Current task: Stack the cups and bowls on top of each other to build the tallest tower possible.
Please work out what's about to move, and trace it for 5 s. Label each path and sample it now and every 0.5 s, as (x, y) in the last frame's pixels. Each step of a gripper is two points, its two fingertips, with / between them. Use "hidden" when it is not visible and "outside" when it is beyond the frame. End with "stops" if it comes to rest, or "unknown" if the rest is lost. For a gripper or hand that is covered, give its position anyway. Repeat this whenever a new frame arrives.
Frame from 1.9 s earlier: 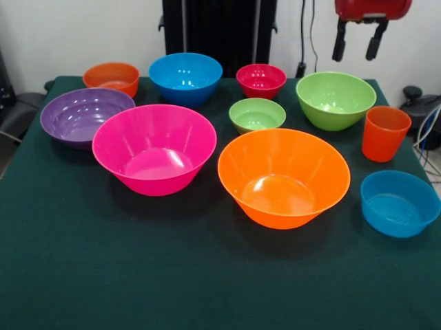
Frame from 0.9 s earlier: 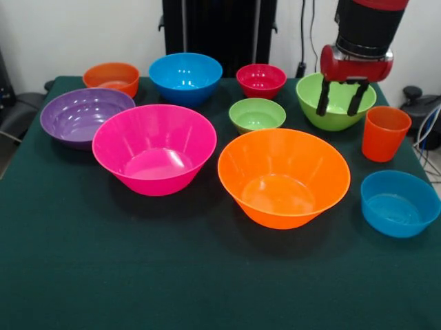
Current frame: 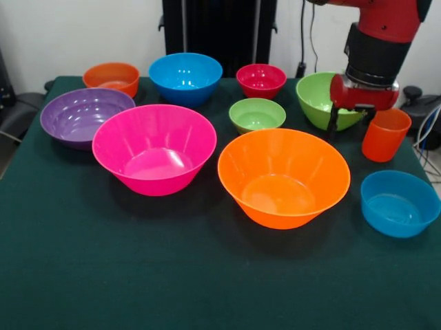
gripper: (355, 143)/(334, 142) (349, 157)/(328, 156) (345, 162)/(325, 161) (353, 159)/(332, 158) (362, 152)/(340, 151) (368, 142)/(345, 140) (377, 142)/(354, 140) (392, 148)/(368, 147) (391, 153)/(365, 151) (372, 161)/(344, 158) (363, 164)/(335, 161)

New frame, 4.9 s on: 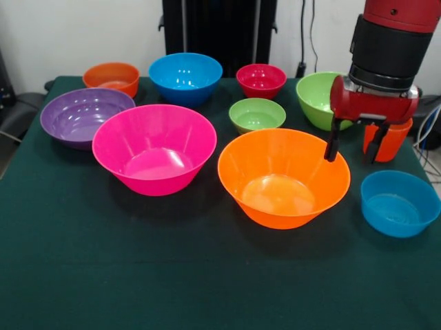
gripper: (364, 164)/(336, 161) (369, 168)/(341, 165) (374, 173)/(346, 170) (372, 183)/(344, 181) (369, 182)/(342, 180) (356, 180)/(356, 180) (355, 180)/(355, 180) (365, 182)/(339, 180) (357, 185)/(332, 183) (339, 187)/(337, 187) (339, 185)/(337, 185)

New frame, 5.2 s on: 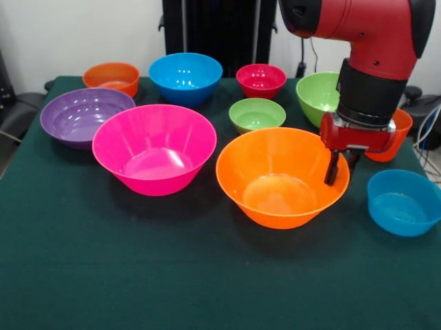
gripper: (340, 185)/(336, 185) (351, 187)/(327, 185) (351, 186)/(327, 184) (355, 184)/(330, 182) (355, 184)/(331, 182) (357, 183)/(333, 181) (366, 179)/(341, 177) (354, 178)/(354, 178) stops

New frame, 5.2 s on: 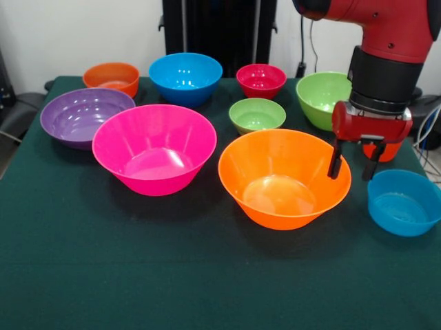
gripper: (352, 179)/(351, 179) (361, 182)/(336, 180) (352, 185)/(331, 183) (341, 183)/(339, 183) (346, 182)/(338, 182) (356, 183)/(332, 181) (355, 182)/(332, 181) (356, 182)/(332, 180) (360, 181)/(336, 179) (367, 177)/(342, 175) (355, 175)/(355, 175)

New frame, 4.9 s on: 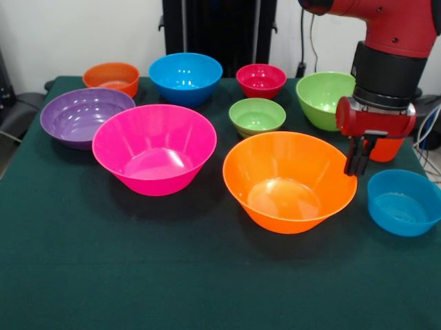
large orange bowl: (289, 180) (289, 180) (289, 180) (289, 180) (289, 180) (288, 180) (286, 180) (287, 180) (290, 181) (295, 183) (298, 186)
gripper: (355, 175)/(355, 175) (354, 176)/(354, 176) (355, 176)/(355, 176) (367, 177)/(342, 175) (367, 177)/(342, 175) (354, 177)/(352, 177) (353, 177)/(353, 177) (353, 177)/(353, 177) (359, 179)/(359, 179) (364, 170)/(364, 170) (367, 170)/(367, 170)

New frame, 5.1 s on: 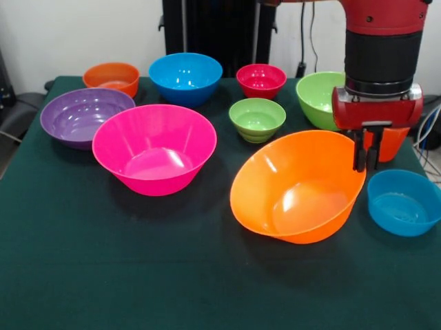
large orange bowl: (298, 186) (302, 192) (318, 205) (339, 217) (349, 226) (343, 236) (346, 242) (349, 243) (349, 236) (349, 230) (348, 230)
gripper: (367, 171)/(367, 171) (372, 182)/(372, 182) (387, 184)/(387, 184) (394, 177)/(394, 177) (372, 177)/(372, 177) (347, 191)/(347, 191) (373, 206)/(373, 206) (384, 203)/(384, 203) (384, 184)/(384, 184) (381, 170)/(381, 170) (378, 173)/(378, 173)

